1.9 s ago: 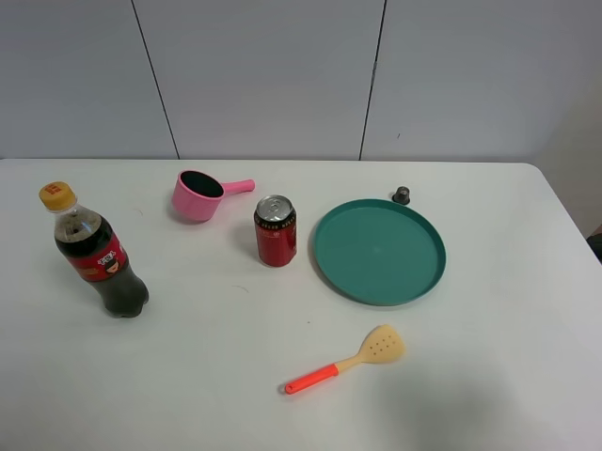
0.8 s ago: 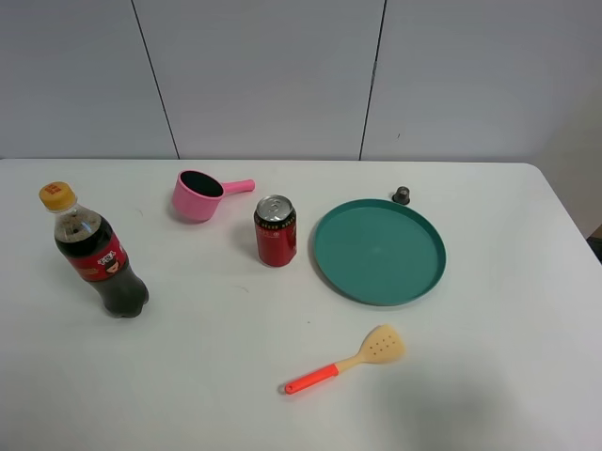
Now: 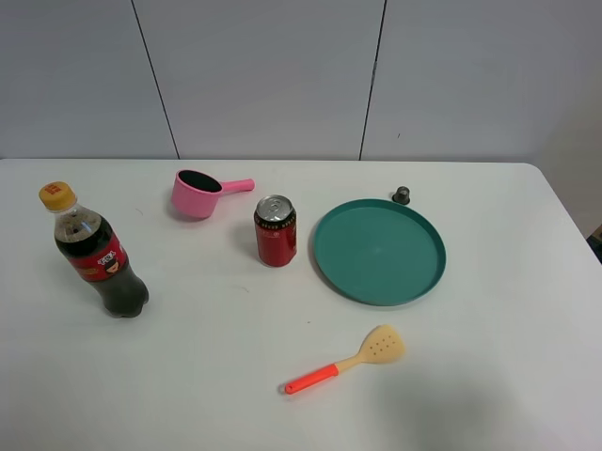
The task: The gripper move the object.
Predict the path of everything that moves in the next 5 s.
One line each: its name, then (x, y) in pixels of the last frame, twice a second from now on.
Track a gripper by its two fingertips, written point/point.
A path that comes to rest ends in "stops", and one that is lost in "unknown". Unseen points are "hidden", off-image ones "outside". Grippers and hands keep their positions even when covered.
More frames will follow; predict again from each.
red drink can: (276, 230) (276, 230) (276, 230) (276, 230) (276, 230) (276, 230) (276, 230) (276, 230) (274, 230) (317, 209) (403, 213)
black robot gripper: outside (63, 95)/(56, 86) (226, 126)/(212, 114) (277, 177)/(259, 165) (293, 211)/(273, 197) (293, 237)/(270, 219) (294, 252)/(268, 230) (292, 247)/(271, 232) (291, 245)/(270, 230) (335, 225)/(313, 210) (426, 243)/(397, 220)

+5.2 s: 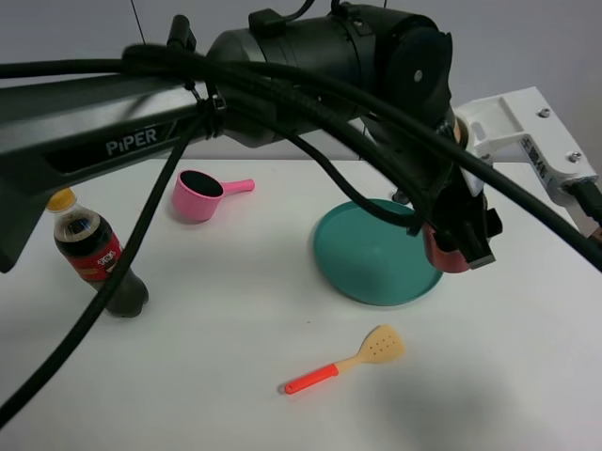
red drink can: (455, 223) (454, 258) (452, 294) (451, 322) stops
black robot gripper: (482, 262)/(449, 234) (478, 296)/(445, 266) (474, 331)/(442, 297) (470, 357)/(440, 322) (470, 354)/(440, 317) (479, 354)/(435, 309) (490, 352)/(445, 305) outside outside outside outside

